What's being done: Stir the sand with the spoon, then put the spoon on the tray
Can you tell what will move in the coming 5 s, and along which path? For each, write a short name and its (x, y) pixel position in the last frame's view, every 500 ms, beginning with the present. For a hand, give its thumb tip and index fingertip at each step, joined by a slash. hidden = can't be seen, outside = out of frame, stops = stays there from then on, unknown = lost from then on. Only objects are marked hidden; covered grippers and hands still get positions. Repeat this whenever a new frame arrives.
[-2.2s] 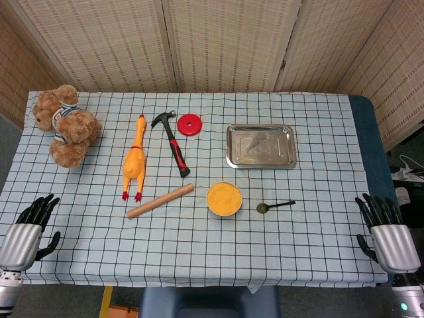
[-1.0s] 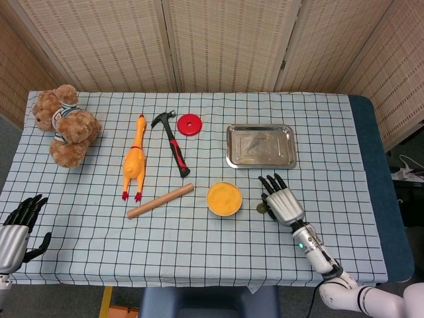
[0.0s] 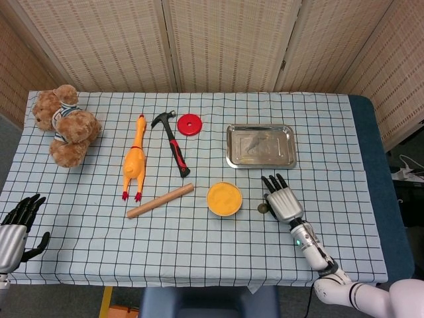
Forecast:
small dark spoon: (275, 207) (272, 203) (246, 191) (232, 197) (232, 197) (232, 197) (232, 197) (232, 197) (232, 197) (229, 194) (229, 187)
right robot hand: (268, 205)/(266, 196) (266, 202)/(264, 192) (241, 191)/(238, 182) (229, 197)/(223, 185) (248, 188)/(242, 178) (256, 190)/(251, 178) (250, 190)/(246, 180) (249, 189)/(244, 180) (249, 189)/(244, 180) (246, 186)/(242, 176) (247, 180)/(243, 168)

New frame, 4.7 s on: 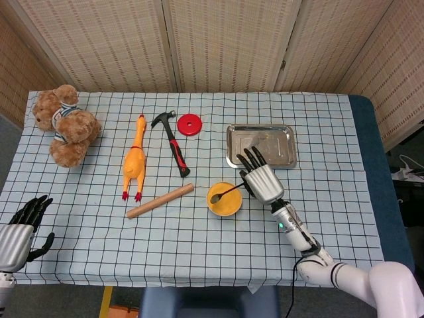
small dark spoon: (227, 192) (231, 184) (232, 186) (235, 190) (233, 185) (228, 187) (233, 190) (237, 189) (242, 195) (238, 198) (232, 190)
right robot hand: (245, 184)/(241, 174) (248, 178)/(244, 165) (247, 180)/(242, 167) (249, 185)/(244, 172) (249, 178)/(244, 166) (243, 180)/(239, 168) (248, 185)/(243, 172) (253, 183)/(248, 171) (260, 188)/(254, 175) (254, 190)/(248, 177) (244, 182)/(240, 169)

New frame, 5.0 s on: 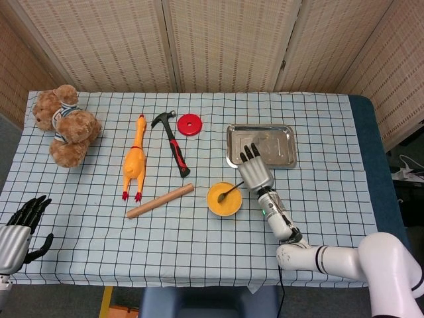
small dark spoon: (232, 190) (233, 187) (243, 196) (241, 195) (232, 189) (232, 183) (231, 185) (236, 189) (241, 180) (255, 159) (257, 153)
right robot hand: (244, 182)/(240, 169) (249, 181)/(244, 169) (259, 188)/(254, 176) (255, 188)/(250, 175) (243, 180)/(239, 168) (247, 176)/(243, 164) (245, 179)/(241, 167) (251, 182)/(246, 169) (258, 174)/(253, 161) (271, 156)/(270, 144) (273, 152)/(273, 136)

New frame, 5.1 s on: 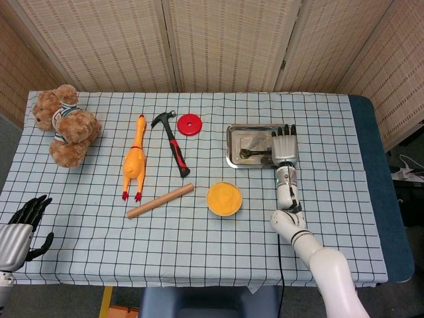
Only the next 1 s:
right robot hand: (273, 152)/(273, 135) (273, 154)/(268, 124) (332, 205)/(325, 170)

